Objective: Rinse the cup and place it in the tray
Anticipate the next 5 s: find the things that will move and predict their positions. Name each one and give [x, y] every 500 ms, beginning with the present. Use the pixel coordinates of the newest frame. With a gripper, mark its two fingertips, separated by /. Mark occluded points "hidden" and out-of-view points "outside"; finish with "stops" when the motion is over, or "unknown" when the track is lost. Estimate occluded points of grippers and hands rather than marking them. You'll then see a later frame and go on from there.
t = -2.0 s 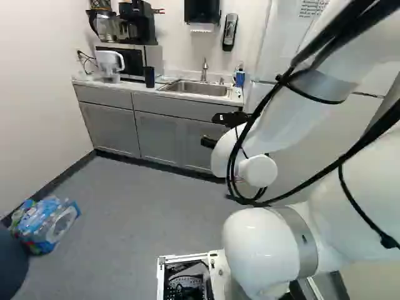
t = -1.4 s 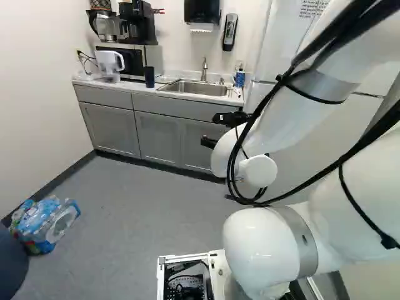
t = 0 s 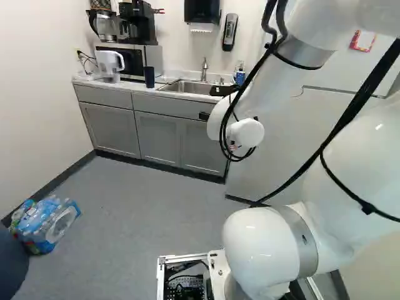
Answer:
black two-finger gripper: [203, 115]/[232, 121] [202, 108]/[231, 114] [202, 100]/[231, 105] [202, 93]/[231, 98] [202, 86]/[230, 91] [201, 80]/[230, 85] [201, 75]/[229, 80] [201, 71]/[229, 75] [201, 67]/[229, 70] [201, 62]/[229, 65] [201, 57]/[229, 61]

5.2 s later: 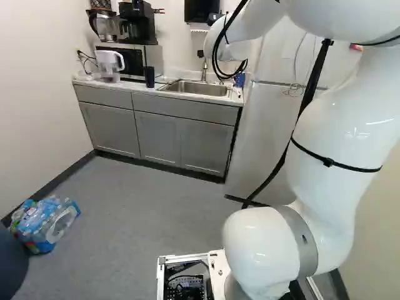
metal faucet lever: [205, 61] [207, 61] [208, 61] [208, 61] [208, 62] [209, 62] [212, 63] [222, 64] [227, 64] [230, 65] [232, 65]

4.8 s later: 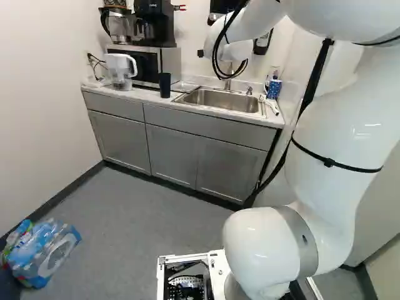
metal faucet lever: [231, 65] [234, 66] [238, 67] [242, 68] [246, 69] [248, 70] stops
black two-finger gripper: [201, 56]/[229, 59] [201, 56]/[229, 59] [201, 56]/[229, 59] [201, 56]/[229, 59] [201, 56]/[229, 59] [201, 56]/[229, 59] [201, 56]/[229, 59] [201, 56]/[229, 59] [202, 58]/[230, 61] [204, 61]/[232, 64] [207, 66]/[235, 69]

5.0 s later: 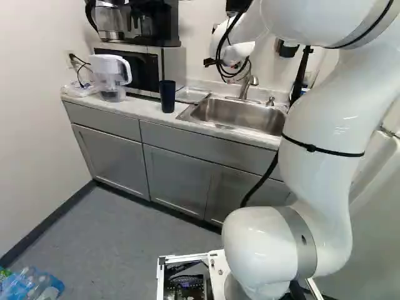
black two-finger gripper: [207, 66]/[235, 69] [211, 69]/[239, 71] [214, 70]/[242, 72] [217, 70]/[244, 73] [219, 70]/[246, 72] [222, 69]/[247, 72] [223, 69]/[249, 72] [225, 69]/[251, 71] [226, 68]/[251, 71] stops

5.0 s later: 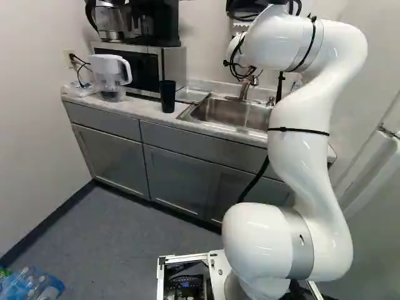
black two-finger gripper: [226, 66]/[250, 68] [225, 65]/[250, 68] [223, 65]/[248, 68] [219, 66]/[246, 69] [214, 69]/[242, 72] [213, 77]/[241, 80] [214, 88]/[243, 91] [219, 96]/[248, 100] [227, 100]/[257, 104] [235, 101]/[265, 105] [237, 101]/[267, 106]

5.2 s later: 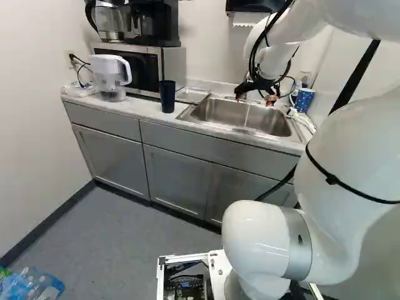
black two-finger gripper: [238, 101]/[267, 106] [230, 101]/[260, 105] [220, 101]/[250, 104] [209, 101]/[240, 103] [200, 101]/[230, 101] [190, 101]/[219, 100] [180, 101]/[208, 99] [170, 100]/[197, 98] [162, 99]/[189, 96] [160, 100]/[188, 98] [157, 100]/[186, 99]

